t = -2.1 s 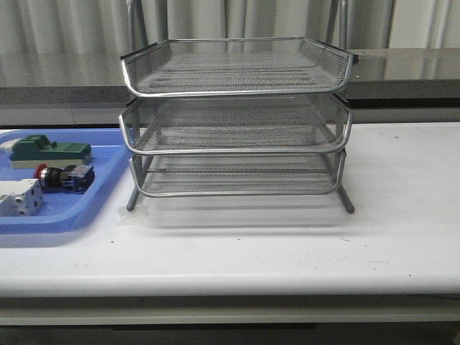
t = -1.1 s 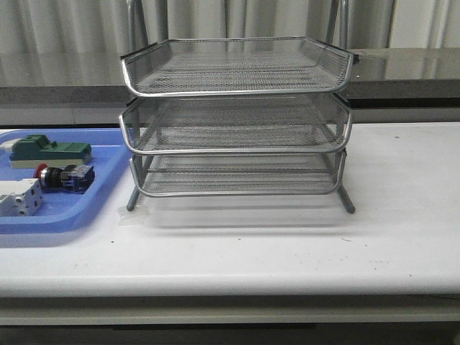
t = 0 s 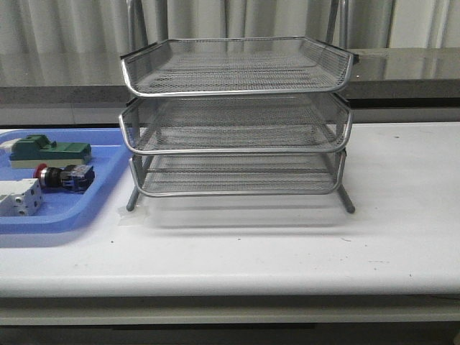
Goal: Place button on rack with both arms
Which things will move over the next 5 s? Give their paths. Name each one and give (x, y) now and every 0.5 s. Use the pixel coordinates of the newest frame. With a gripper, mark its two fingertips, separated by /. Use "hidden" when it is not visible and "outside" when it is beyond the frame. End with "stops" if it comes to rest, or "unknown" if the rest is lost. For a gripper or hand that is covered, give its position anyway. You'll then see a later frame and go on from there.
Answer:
silver wire mesh tray: (236, 124) (236, 124) (236, 124) (236, 124) (236, 124) (237, 138) (239, 152) (240, 166) stops
robot's right gripper: outside outside (375, 125)/(408, 148) (330, 127)/(358, 146) (316, 137)/(338, 152) (323, 152)/(336, 161) (365, 190)/(381, 200) (381, 185)/(416, 202) outside outside outside

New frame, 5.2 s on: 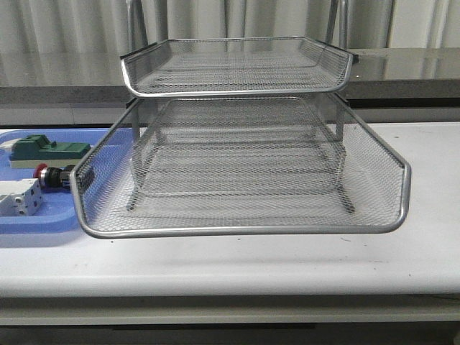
robot's left gripper: outside outside outside outside outside outside outside/(18, 100) (63, 126)/(76, 152) (67, 151)/(77, 178) (67, 174)/(75, 202) (69, 182)/(73, 195)

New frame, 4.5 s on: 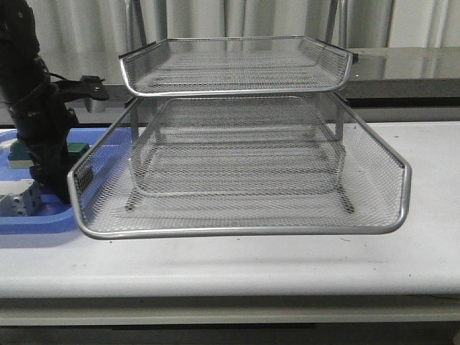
red push button switch: (64, 178) (63, 176) (58, 128) (37, 54) hidden (132, 44) (216, 114) (223, 136) (228, 153) stops
robot's left gripper: (67, 174)/(75, 202) (69, 182)/(73, 195) (67, 142)/(73, 151) (41, 62)/(48, 71) outside (145, 48)/(149, 56) (232, 118)/(241, 128) (233, 127)/(242, 140) (227, 128)/(241, 150) (203, 23)/(221, 30) outside

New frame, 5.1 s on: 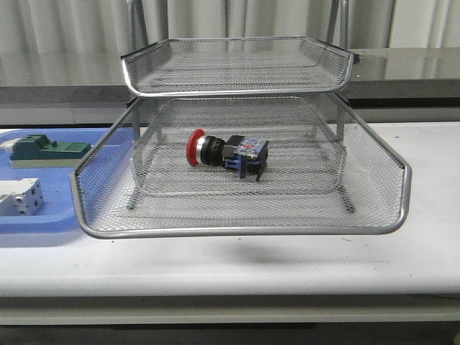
red push button switch: (227, 154) (227, 154) (227, 154) (227, 154) (227, 154) (227, 154) (227, 154) (227, 154) (227, 154) (228, 148) (228, 126)
silver wire mesh tray: (240, 166) (240, 166) (240, 166) (240, 166) (240, 166) (240, 166) (240, 166) (240, 166) (240, 166) (239, 161) (237, 140)
robot's right gripper: outside outside outside outside outside outside outside outside (333, 264)/(333, 264) (290, 281)/(290, 281) (285, 214)/(285, 214)

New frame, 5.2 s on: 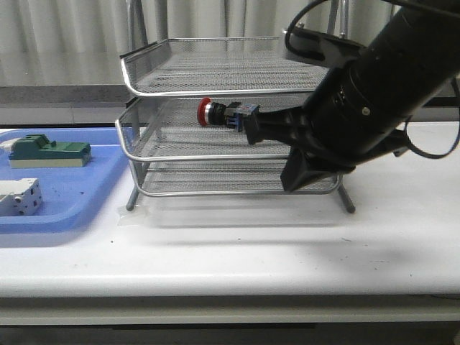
robot's right gripper: (284, 188)/(284, 188) (281, 163)/(281, 163) (391, 84)/(391, 84) outside outside outside outside outside outside stops

